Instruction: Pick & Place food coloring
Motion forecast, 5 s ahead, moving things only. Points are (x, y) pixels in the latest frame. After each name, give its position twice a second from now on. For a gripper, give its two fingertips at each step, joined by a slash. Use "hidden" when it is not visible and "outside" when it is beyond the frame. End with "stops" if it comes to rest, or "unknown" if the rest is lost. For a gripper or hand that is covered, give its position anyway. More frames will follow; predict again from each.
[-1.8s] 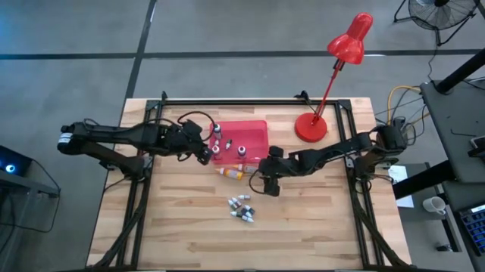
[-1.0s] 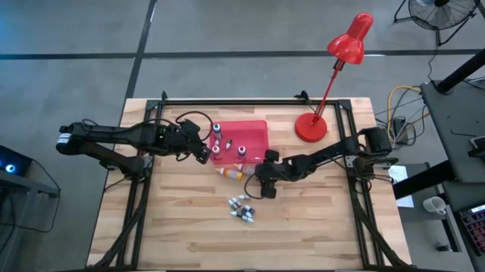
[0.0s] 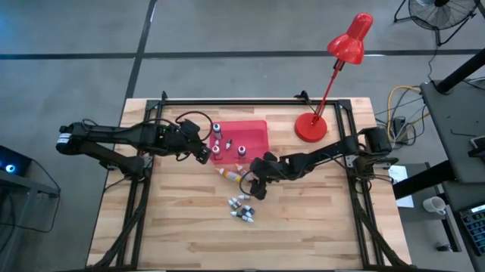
orange food coloring bottle: (246, 174) (245, 174) (244, 175) (244, 167) (247, 155) (248, 150) (248, 151) (249, 151) (249, 149) (247, 139) (236, 121)
robot's left gripper: (200, 139)/(206, 143) (199, 139)/(205, 144) (200, 140)/(206, 144) (205, 143)/(211, 146) (228, 136)/(232, 138) (236, 139)/(240, 140) (240, 145)/(243, 146) (241, 147)/(244, 148) (242, 146)/(243, 147) (239, 135)/(240, 136) (231, 117)/(233, 120)
robot's right gripper: (249, 182)/(252, 174) (247, 184)/(251, 176) (252, 184)/(254, 178) (253, 176)/(255, 169) (254, 162)/(256, 156) (253, 160)/(256, 154) (253, 160)/(255, 153) (253, 159)/(255, 152) (253, 160)/(256, 152) (260, 156)/(266, 142) (267, 156)/(275, 142)

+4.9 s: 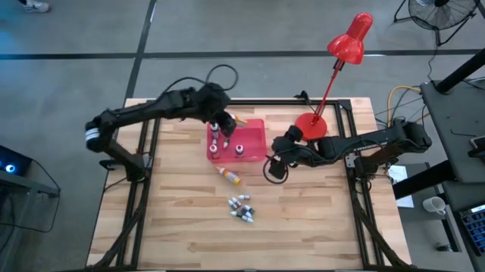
orange food coloring bottle: (236, 121) hidden hidden hidden hidden hidden hidden (237, 134) stops
robot's left gripper: (231, 117)/(233, 119) (234, 117)/(235, 121) (238, 125)/(239, 129) (235, 128)/(237, 132) (234, 124)/(236, 130) (232, 131)/(231, 139) (220, 167)/(216, 174) (228, 170)/(225, 177) (225, 172)/(223, 179) stops
robot's right gripper: (266, 156)/(274, 141) (275, 158)/(283, 145) (280, 159)/(288, 147) (280, 159)/(288, 147) (280, 159)/(287, 147) (278, 161)/(284, 148) stops

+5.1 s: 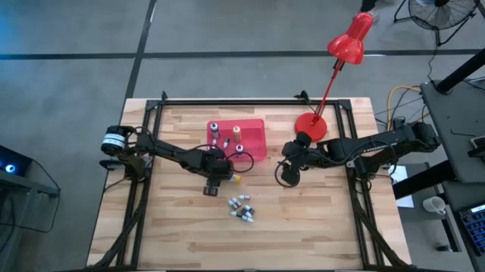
yellow food coloring bottle: (230, 177) (212, 183) (168, 195) (164, 203) (160, 212) (156, 220) (162, 221) (162, 222) hidden hidden hidden
robot's left gripper: (222, 173)/(221, 179) (201, 182)/(202, 185) (162, 201)/(164, 204) (141, 220)/(144, 223) (151, 227)/(154, 229) (152, 224)/(158, 229) (163, 219)/(170, 225) (173, 206)/(179, 212) (163, 214)/(169, 220) (163, 215)/(168, 222) (160, 218)/(165, 225)

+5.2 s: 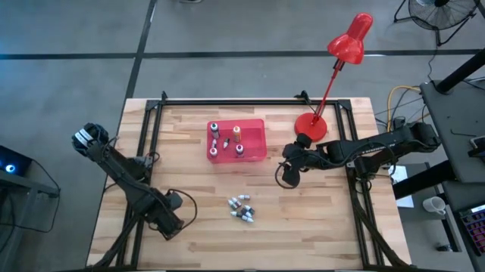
robot's left gripper: (160, 218)/(165, 226) (159, 220)/(163, 227) (160, 221)/(163, 226) (161, 222)/(164, 225) (178, 187)/(180, 190) (208, 136)/(211, 139) (215, 136)/(217, 139) (216, 140)/(217, 144) (216, 141)/(217, 146) (216, 136)/(216, 141) (219, 145)/(219, 151)
robot's right gripper: (279, 163)/(283, 152) (279, 163)/(283, 152) (279, 163)/(283, 152) (278, 163)/(283, 152) (278, 163)/(283, 152) (279, 161)/(284, 151) (279, 160)/(284, 150) (279, 160)/(285, 150) (280, 161)/(285, 150) (280, 161)/(285, 150) (276, 174)/(277, 162)

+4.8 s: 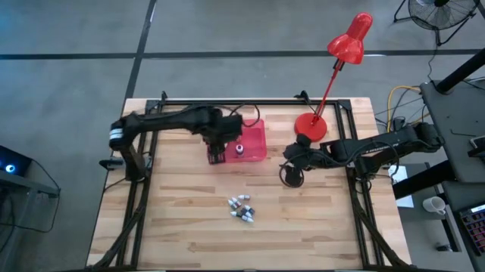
small white-capped bottle: (244, 197) (244, 197) (244, 197) (244, 197) (244, 197) (243, 197) (242, 198) (241, 198) (241, 198) (241, 196) (243, 161)
robot's left gripper: (218, 140)/(219, 145) (216, 155)/(218, 161) (210, 159)/(211, 165) (201, 152)/(202, 159) (193, 157)/(195, 163) (191, 163)/(193, 168) stops
robot's right gripper: (279, 166)/(283, 155) (258, 183)/(258, 172) (241, 196)/(244, 186) (252, 194)/(256, 182) (259, 196)/(260, 185) (248, 199)/(249, 189) (242, 204)/(243, 193) (240, 203)/(241, 193) (241, 199)/(242, 195) (240, 199)/(241, 197) (240, 153)/(242, 151)

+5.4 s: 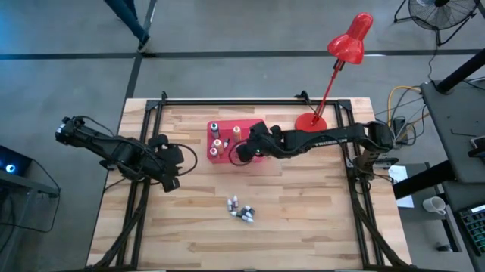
robot's left gripper: (180, 160)/(182, 166) (182, 155)/(184, 160) (180, 152)/(184, 156) (179, 151)/(182, 155) (182, 153)/(185, 157) stops
robot's right gripper: (248, 140)/(250, 139) (252, 134)/(255, 133) (246, 129)/(254, 122) (250, 165)/(252, 155) (254, 201)/(257, 190) (258, 215)/(262, 205) (256, 217)/(259, 208) (248, 214)/(252, 206) (244, 209)/(249, 202) (247, 208)/(251, 201) (249, 206)/(251, 200)

